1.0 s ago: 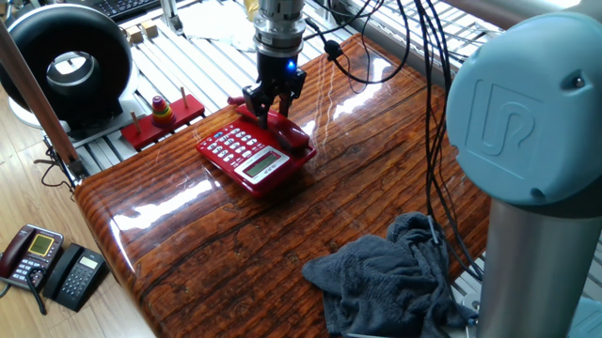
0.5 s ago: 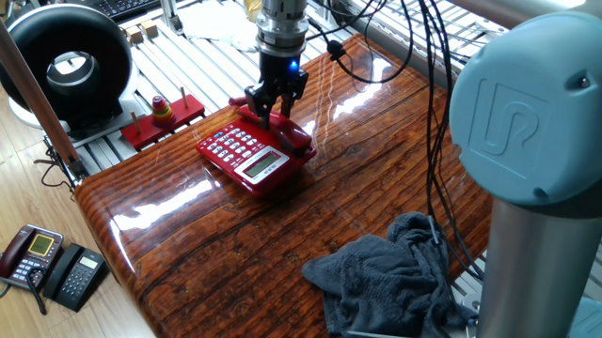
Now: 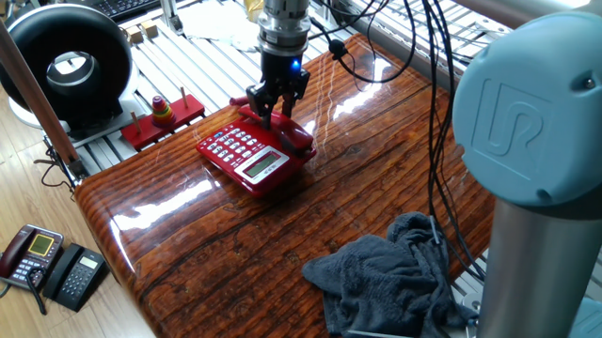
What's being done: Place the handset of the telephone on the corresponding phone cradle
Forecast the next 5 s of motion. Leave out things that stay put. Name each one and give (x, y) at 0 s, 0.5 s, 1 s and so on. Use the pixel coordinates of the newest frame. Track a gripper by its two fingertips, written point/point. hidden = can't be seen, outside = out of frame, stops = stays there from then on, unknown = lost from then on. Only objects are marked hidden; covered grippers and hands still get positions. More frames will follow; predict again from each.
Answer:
gripper: (269, 125)/(281, 120) (267, 127)/(282, 121) (263, 127)/(285, 118) (259, 125)/(284, 116) (266, 117)/(282, 111) (283, 101)/(284, 101) (298, 90)/(298, 90) (301, 89)/(302, 89) (302, 92)/(303, 91) (303, 98)/(303, 98) (302, 103)/(302, 102)

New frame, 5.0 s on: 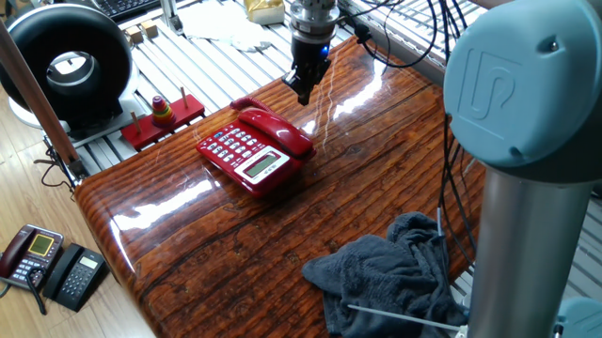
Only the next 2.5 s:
gripper: (302, 103)/(302, 103) (303, 106)/(303, 106) (303, 108)/(303, 108) (303, 110)/(303, 109) (301, 109)/(302, 109) (311, 112)/(312, 112)

